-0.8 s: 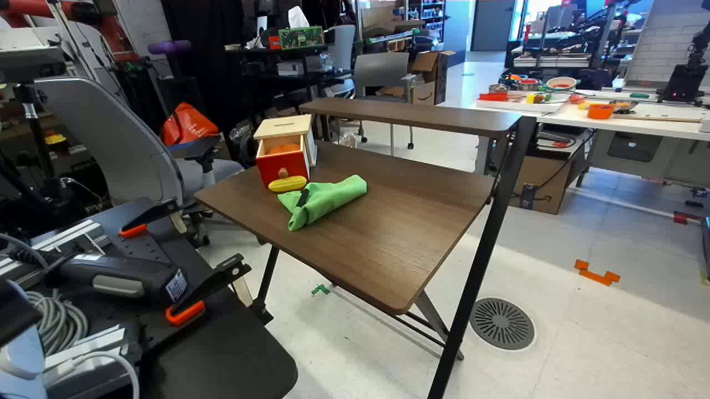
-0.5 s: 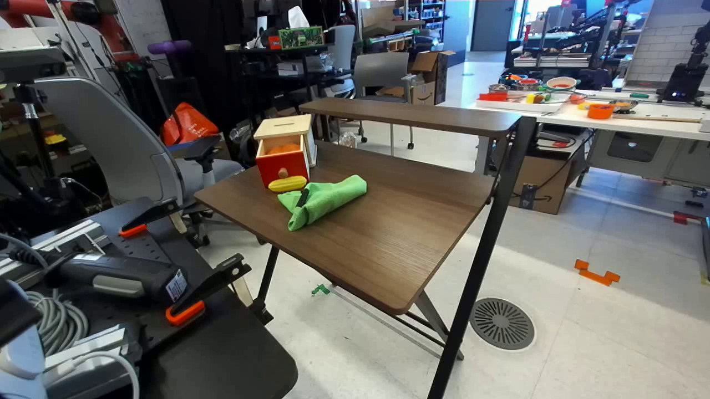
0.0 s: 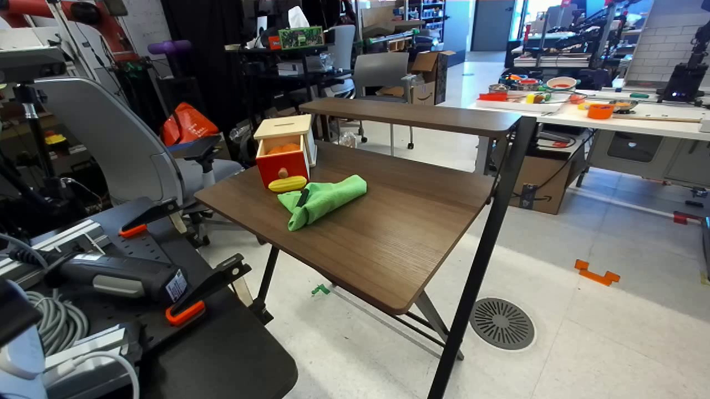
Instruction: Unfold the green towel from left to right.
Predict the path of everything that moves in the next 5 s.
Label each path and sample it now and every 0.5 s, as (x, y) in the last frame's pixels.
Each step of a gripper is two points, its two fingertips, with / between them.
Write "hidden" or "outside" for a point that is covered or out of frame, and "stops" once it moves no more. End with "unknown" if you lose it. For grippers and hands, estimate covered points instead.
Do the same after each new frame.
gripper: outside/(123, 11) (207, 51)/(197, 62) (250, 145)/(234, 139) (281, 188)/(255, 179) (292, 190)/(264, 182) (298, 190)/(271, 183) (302, 190)/(275, 184) (311, 196)/(284, 189) (309, 200)/(296, 196) (304, 194)/(304, 194) (325, 170)/(324, 170)

